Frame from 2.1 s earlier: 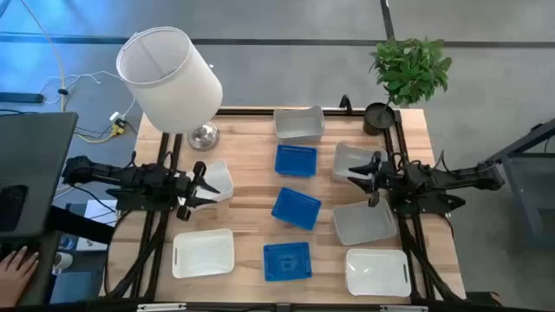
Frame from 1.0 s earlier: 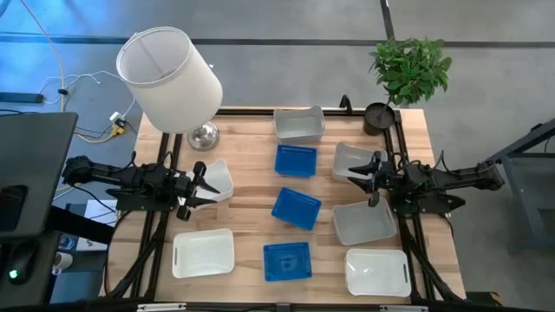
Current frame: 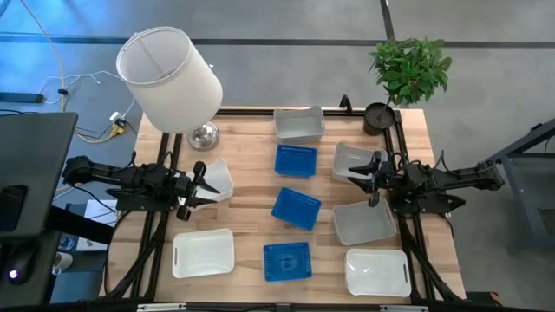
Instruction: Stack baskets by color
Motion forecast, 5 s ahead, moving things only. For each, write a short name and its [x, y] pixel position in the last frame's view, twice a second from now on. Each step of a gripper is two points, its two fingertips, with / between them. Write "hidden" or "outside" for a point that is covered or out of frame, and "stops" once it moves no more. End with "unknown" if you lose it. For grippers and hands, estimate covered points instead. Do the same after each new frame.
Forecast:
robot's right gripper: [347, 177]/[348, 170] [347, 177]/[348, 170] [347, 177]/[348, 170] [347, 177]/[348, 170] [347, 177]/[348, 170] [347, 177]/[348, 170] [347, 177]/[348, 170] [347, 176]/[348, 170] [350, 171]/[350, 165] [361, 154]/[363, 148] [358, 162]/[362, 156]

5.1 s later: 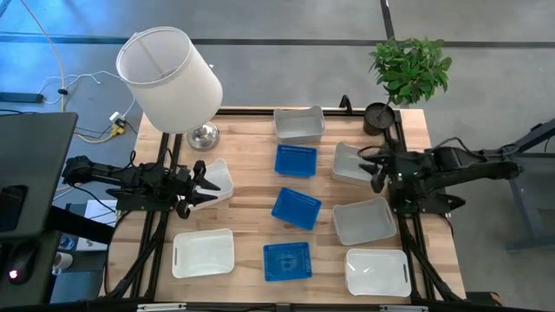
gray plastic basket: [359, 164] [359, 164] [359, 164] [359, 164] [360, 162] [347, 134] [329, 99] [311, 64] [306, 86] [301, 107] [300, 116]
robot's right gripper: [358, 166]/[362, 160] [354, 180]/[357, 174] [354, 181]/[357, 175] [356, 185]/[358, 180] [355, 183]/[355, 183] [338, 155]/[338, 155] [314, 110]/[314, 110] [303, 90]/[303, 90] [301, 115]/[301, 115] [304, 126]/[304, 126] [306, 129]/[306, 129]

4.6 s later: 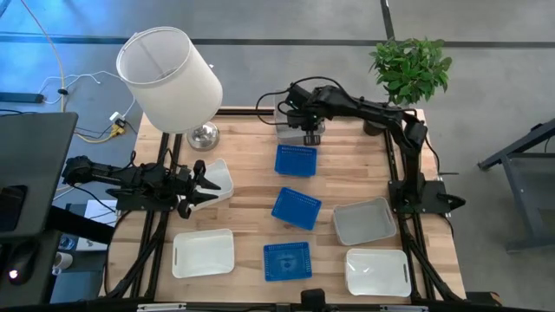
robot's left gripper: [220, 190]/[218, 197] [220, 190]/[218, 197] [220, 190]/[218, 197] [221, 190]/[219, 197] [221, 186]/[220, 193] [219, 180]/[218, 187] [218, 179]/[218, 186] [215, 191]/[215, 198] [213, 194]/[215, 201] [212, 201]/[212, 202] [209, 205]/[209, 205]
robot's right gripper: [304, 126]/[304, 126] [305, 129]/[305, 129] [304, 132]/[304, 132] [304, 133]/[304, 133] [305, 133]/[306, 127] [303, 144]/[304, 137] [310, 146]/[311, 139] stops

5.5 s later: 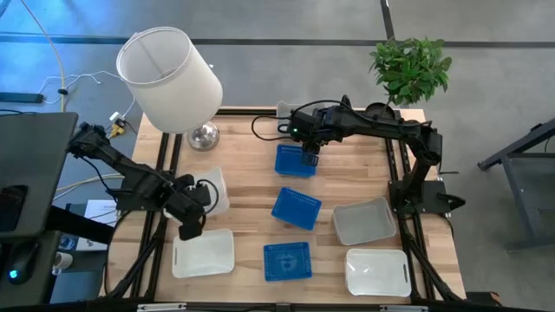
white plastic basket: [197, 195] [197, 213] [197, 232] [197, 241] [199, 248] [201, 250] stops
robot's left gripper: [202, 213]/[202, 213] [197, 236]/[197, 236] [201, 256]/[201, 256] [201, 266]/[201, 266] [203, 272]/[203, 272] [206, 271]/[206, 271] [205, 267]/[206, 276] [206, 247]/[207, 256] [207, 212]/[208, 221] [200, 202]/[202, 210] [201, 190]/[204, 198]
robot's right gripper: [307, 145]/[309, 138] [305, 144]/[307, 137] [304, 144]/[306, 137] [303, 143]/[305, 136] [303, 143]/[306, 136] [303, 144]/[306, 137] [302, 148]/[304, 141] [302, 162]/[303, 155] [303, 169]/[303, 163] [300, 173]/[301, 166] [300, 176]/[301, 170]

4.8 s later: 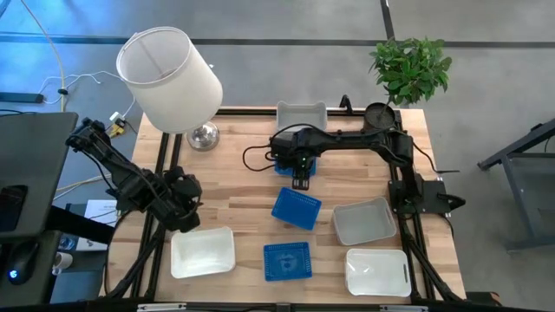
blue perforated basket: [296, 160] [296, 160] [297, 161] [304, 167] [302, 176] [300, 185] [299, 194] [301, 204] [296, 198] [294, 194] [294, 193]
blue perforated basket: [297, 208] [297, 208] [297, 208] [297, 208] [297, 208] [297, 208] [297, 208] [298, 208] [296, 201] [294, 196] [294, 195]
robot's left gripper: [200, 195]/[203, 202] [202, 185]/[205, 193] [203, 181]/[205, 188] [203, 180]/[205, 188] [204, 178]/[206, 186] [204, 175]/[207, 183] stops
robot's right gripper: [300, 176]/[300, 169] [301, 177]/[302, 170] [302, 175]/[302, 175] [308, 182]/[308, 182] [310, 194]/[310, 194] [305, 205]/[305, 205] [302, 214]/[302, 214] [306, 219]/[306, 219] [305, 213]/[305, 213] [302, 206]/[302, 206] [303, 207]/[303, 198]

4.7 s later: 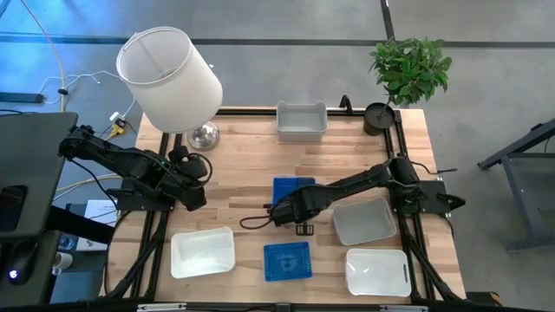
gray plastic basket: [364, 221] [364, 221] [364, 221] [364, 221] [364, 221] [359, 220] [352, 216] [343, 195] [328, 147] [314, 109] [310, 101]
robot's right gripper: [302, 207]/[302, 204] [306, 200]/[306, 190] [324, 192]/[325, 184] [347, 192]/[349, 183] [353, 207]/[355, 199] [359, 207]/[360, 200] [359, 205]/[359, 204] [353, 178]/[353, 178] [339, 127]/[339, 127] [319, 86]/[319, 86] [314, 85]/[314, 85]

